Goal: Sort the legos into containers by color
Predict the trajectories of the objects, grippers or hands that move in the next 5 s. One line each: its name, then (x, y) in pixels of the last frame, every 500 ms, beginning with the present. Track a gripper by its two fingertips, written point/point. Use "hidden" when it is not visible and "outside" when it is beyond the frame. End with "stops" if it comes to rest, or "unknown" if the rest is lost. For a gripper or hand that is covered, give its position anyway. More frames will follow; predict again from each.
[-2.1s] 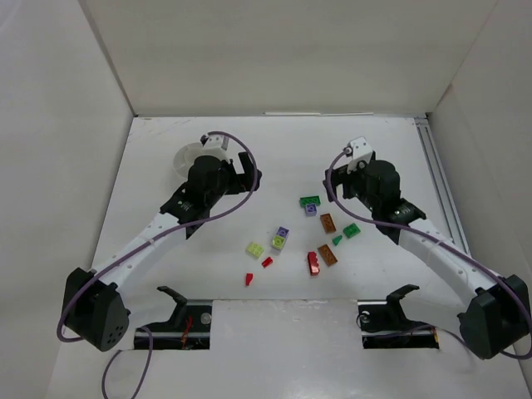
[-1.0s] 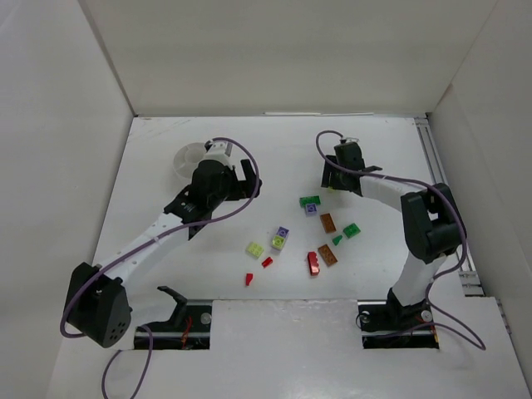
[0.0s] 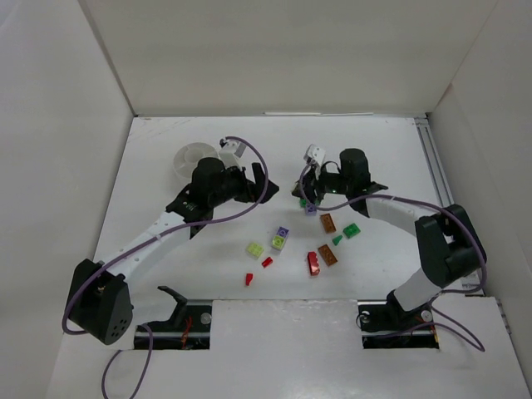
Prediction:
small pale lime lego: (296, 187) (289, 196) hidden hidden (283, 189) hidden hidden (180, 157) (180, 161) hidden hidden
robot's left gripper: (254, 183)/(278, 187) (269, 189)/(286, 194) (280, 193)/(286, 195) (283, 190)/(287, 191) (282, 182)/(286, 183) (219, 157)/(225, 155) (169, 152)/(174, 148) (171, 152)/(176, 149) (168, 154)/(180, 146) (170, 152)/(196, 139) (185, 193)/(210, 179)
robot's right gripper: (292, 192)/(295, 184) (277, 201)/(278, 189) (274, 201)/(275, 190) (276, 196)/(279, 185) (273, 197)/(284, 168) (300, 176)/(319, 151) (320, 168)/(342, 148) (326, 167)/(349, 148) (324, 168)/(346, 149) (296, 199)/(313, 176) (249, 254)/(252, 227)

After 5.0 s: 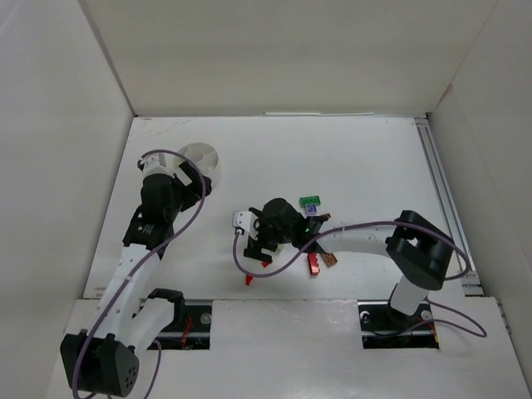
lime square lego: hidden hidden hidden hidden (263, 199) (264, 201) (264, 206) (265, 195) (238, 173) (195, 154) (180, 156)
robot's left gripper: (184, 193)/(209, 179) (184, 194)/(208, 178) (188, 191)/(213, 177) (237, 196)/(252, 198) (258, 205)/(269, 210) (260, 198)/(271, 204) (263, 195)/(270, 199) (265, 196)/(267, 197) (234, 159)/(238, 159) (175, 148)/(179, 146) (172, 152)/(176, 149)
robot's right gripper: (249, 254)/(252, 227) (253, 254)/(257, 231) (257, 242)/(259, 232) (268, 200)/(272, 189) (264, 205)/(266, 194) (266, 210)/(268, 199) (265, 210)/(267, 199) (264, 203)/(267, 192) (272, 195)/(286, 167) (301, 181)/(320, 160) (308, 179)/(327, 160)

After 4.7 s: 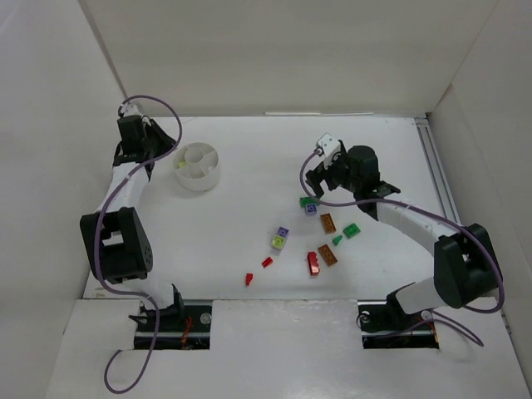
lime square lego: (278, 242) (278, 242) (278, 242) (278, 242) (278, 242) (278, 242) (282, 244) (273, 219) (260, 203) (250, 189) (243, 177)
purple curved lego: (281, 239) (281, 239) (281, 239) (281, 239) (281, 239) (281, 239) (283, 239) (268, 215) (253, 198) (243, 184) (236, 171)
robot's left gripper: (169, 144)/(173, 142) (173, 153)/(179, 150) (163, 153)/(186, 141) (197, 169)/(220, 161) (218, 202)/(242, 193) (216, 212)/(239, 204) (218, 215)/(241, 206) (231, 214)/(251, 211) (242, 202)/(256, 209) (236, 201)/(248, 205) (228, 186)/(237, 191)
robot's right gripper: (306, 180)/(325, 160) (309, 179)/(329, 159) (308, 183)/(327, 163) (281, 217)/(301, 201) (274, 222)/(299, 217) (273, 230)/(298, 230) (278, 234)/(289, 234) (263, 213)/(272, 212) (253, 178)/(256, 177) (245, 175)/(247, 175) (239, 158)/(239, 156)

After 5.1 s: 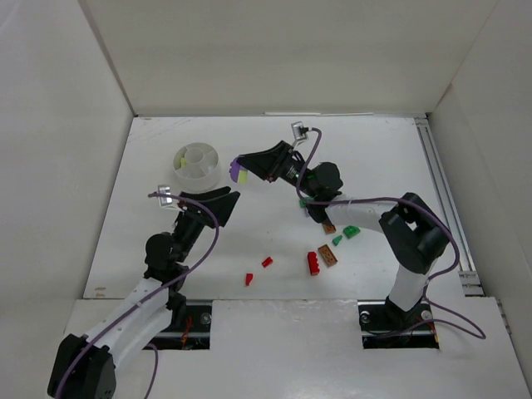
lime square lego: (243, 176) (238, 175) (233, 177) (231, 178) (229, 180) (228, 182) (241, 185) (225, 163) (193, 139) hidden (180, 154)
purple curved lego: (235, 170) (230, 168) (225, 170) (224, 171) (221, 174) (219, 174) (218, 170) (263, 135) (312, 158) (331, 172) (332, 173)
robot's left gripper: (228, 186)/(237, 190) (233, 186)/(241, 189) (234, 185)/(241, 190) (232, 184)/(238, 188) (232, 183)/(237, 186) (231, 183)/(233, 184) (250, 186)/(253, 189) (229, 165)/(235, 164) (189, 152)/(196, 147) (172, 153)/(178, 147) (174, 154)/(181, 149)
robot's right gripper: (238, 157)/(239, 156) (234, 154)/(234, 153) (228, 159)/(229, 158) (227, 158)/(228, 157) (223, 163)/(223, 162) (223, 162)/(222, 161) (221, 157)/(220, 156) (266, 120)/(271, 116) (311, 150)/(320, 146) (327, 162)/(336, 159) (327, 163)/(336, 160)

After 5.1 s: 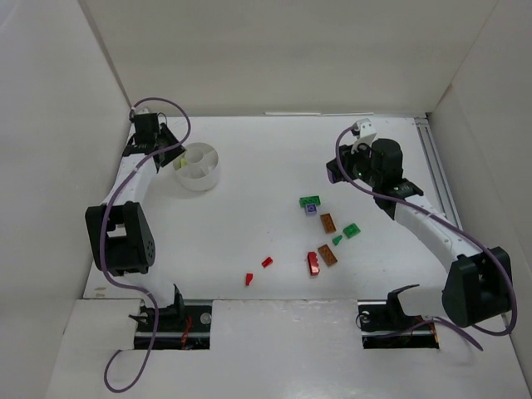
lavender square lego: hidden hidden hidden (307, 169) (296, 170) (292, 171) (304, 170) hidden hidden hidden hidden
purple curved lego: (332, 174) (332, 174) (323, 176) (304, 178) (291, 178) (285, 178) (264, 161) hidden hidden hidden hidden
robot's left gripper: (175, 155)/(182, 150) (175, 158)/(187, 150) (183, 147)/(207, 139) (281, 181)/(289, 201) (292, 179)/(295, 193) (293, 184)/(295, 190) (277, 167)/(279, 173) (223, 131)/(230, 129) (202, 142)/(210, 140) (199, 148)/(208, 146) (203, 147)/(211, 145)
robot's right gripper: (327, 163)/(336, 160) (328, 163)/(337, 160) (316, 166)/(322, 161) (293, 180)/(294, 173) (286, 179)/(286, 172) (281, 177)/(282, 170) (298, 174)/(298, 166) (314, 173)/(317, 167) (323, 169)/(327, 165) stops

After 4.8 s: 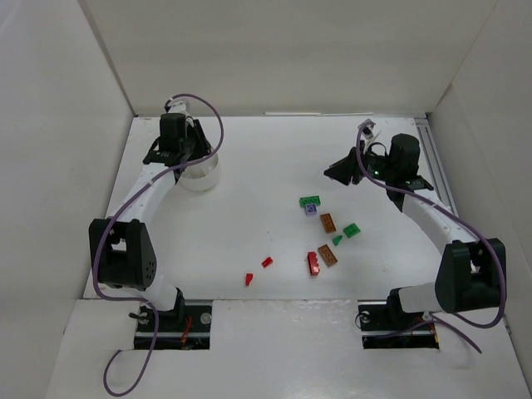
robot's left gripper: (200, 147)/(208, 145) (205, 154)/(213, 152) (202, 152)/(211, 150) (198, 149)/(207, 147) (199, 150)/(208, 148) (197, 151)/(210, 148) (198, 151)/(210, 148) (189, 146)/(218, 138) (173, 161)/(201, 147) (168, 165)/(193, 150) (170, 163)/(195, 148)
robot's right gripper: (325, 171)/(329, 166) (326, 171)/(330, 167) (327, 171)/(332, 167) (328, 171)/(332, 167) (329, 170)/(334, 167) (330, 170)/(335, 167) (330, 171)/(335, 167) (306, 168)/(311, 163) (237, 152)/(241, 145) (212, 155)/(216, 147) (205, 153)/(210, 146)

